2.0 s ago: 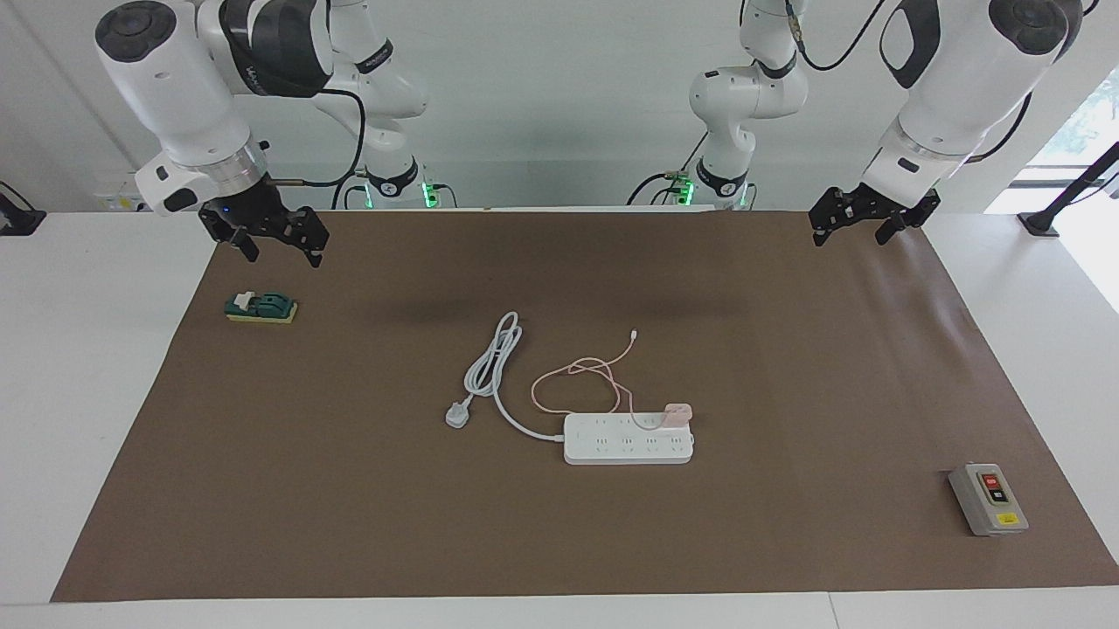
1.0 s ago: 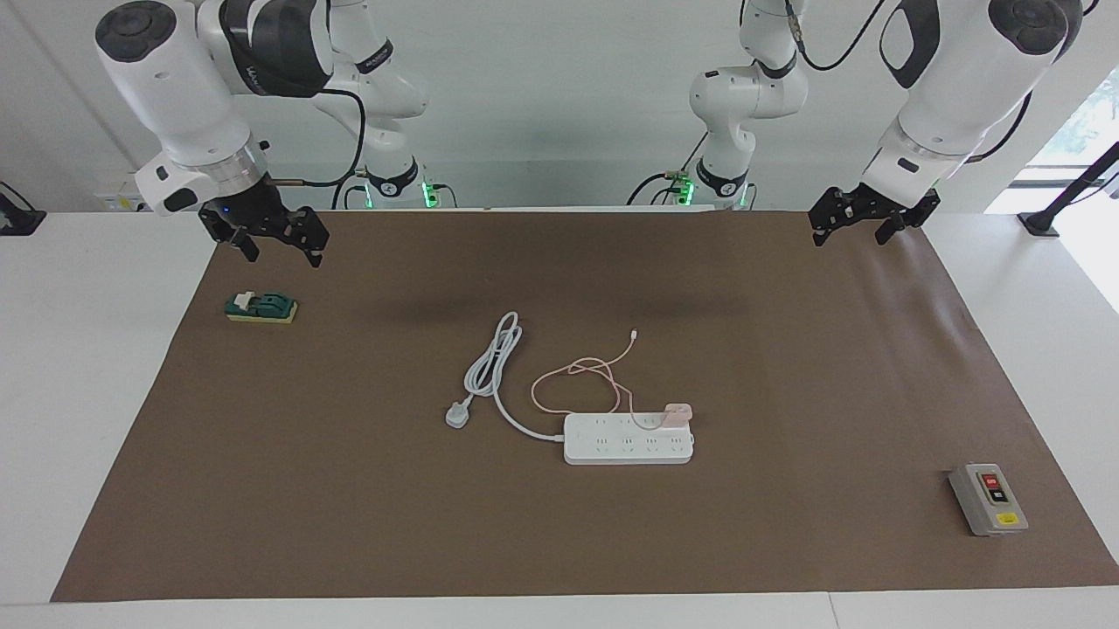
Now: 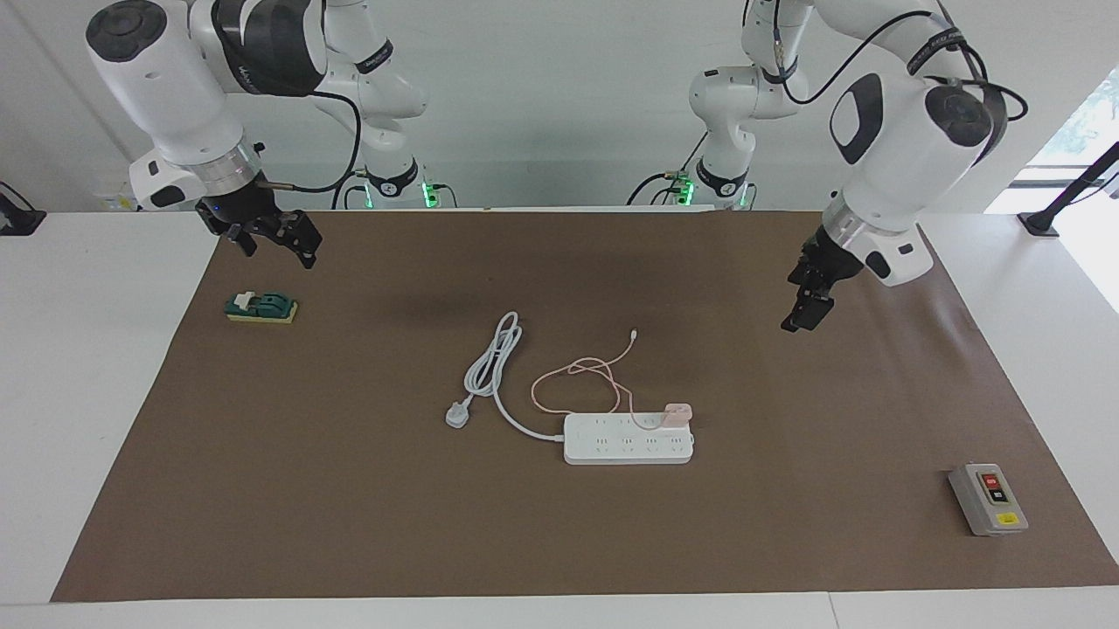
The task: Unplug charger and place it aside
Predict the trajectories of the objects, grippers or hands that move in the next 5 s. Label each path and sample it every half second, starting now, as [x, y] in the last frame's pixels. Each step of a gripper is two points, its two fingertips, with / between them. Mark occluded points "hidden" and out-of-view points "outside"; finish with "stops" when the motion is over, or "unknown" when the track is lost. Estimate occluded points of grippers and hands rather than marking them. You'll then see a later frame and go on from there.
robot's left gripper: [791, 327]/[795, 284] [754, 408]/[739, 358] [719, 440]/[702, 390] [708, 449]/[691, 400] [691, 443]/[676, 397] [687, 435]/[678, 405] [681, 421]/[681, 420] stops
robot's right gripper: [255, 252]/[309, 264] [300, 255]/[320, 292] [384, 288]/[387, 335] [477, 338]/[478, 387] [532, 373]/[540, 421] [556, 380]/[567, 426] [577, 398]/[582, 444] [579, 406]/[582, 452] stops

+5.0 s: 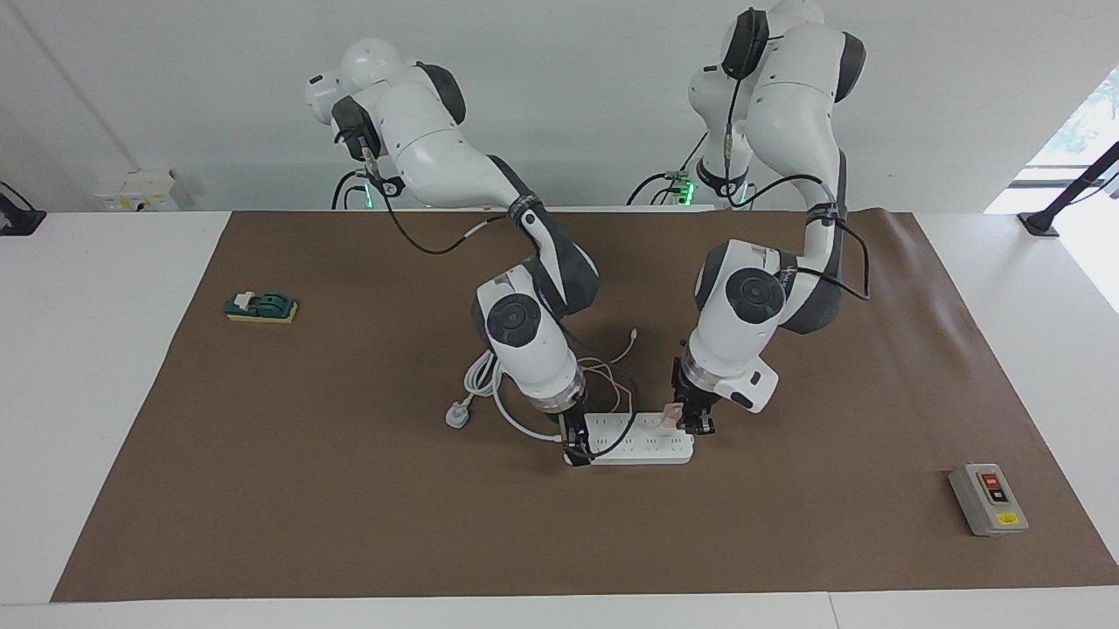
pink charger with cable: [675, 416] [675, 416] [675, 416] [675, 416] [680, 412] [744, 392] [857, 346] [909, 319] [862, 340] [842, 347] [843, 344]
robot's left gripper: [681, 421]/[681, 420] [681, 421]/[681, 420] [681, 421]/[681, 420] [681, 420]/[681, 419] [683, 419]/[682, 418] [748, 402]/[747, 401] [869, 345]/[869, 344] [946, 314]/[946, 313] [850, 342]/[852, 339] [844, 339]/[871, 311] [848, 304]/[887, 280]
robot's right gripper: [585, 412]/[589, 457] [590, 416]/[594, 461] [590, 418]/[594, 462] [590, 419]/[594, 461] [590, 419]/[594, 461] [590, 418]/[594, 461] [567, 401]/[573, 449] [471, 375]/[500, 413] [320, 311]/[374, 321] [301, 290]/[358, 291] [283, 288]/[339, 288]

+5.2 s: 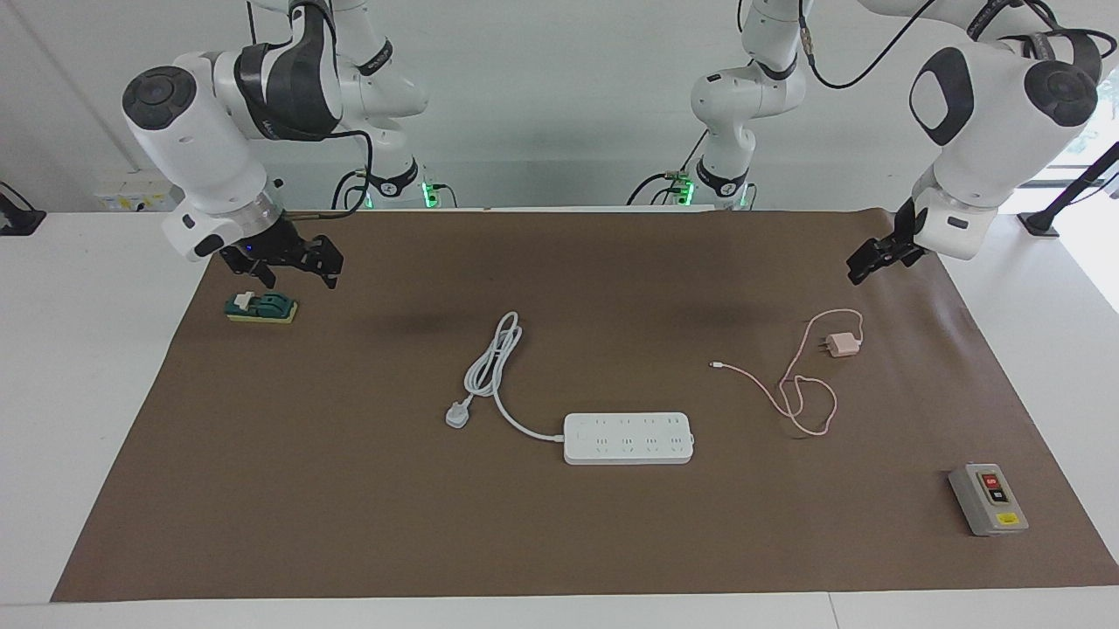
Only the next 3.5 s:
robot's left gripper: [857, 278]/[905, 261] [844, 236]/[898, 226] [832, 231]/[888, 223] [839, 232]/[896, 226] [827, 247]/[883, 243] stops
robot's right gripper: [274, 284]/[331, 284] [246, 273]/[306, 275] [240, 276]/[301, 279] [238, 278]/[298, 282] [238, 279]/[300, 281] [239, 279]/[301, 281] [231, 262]/[295, 264] [230, 262]/[295, 263]

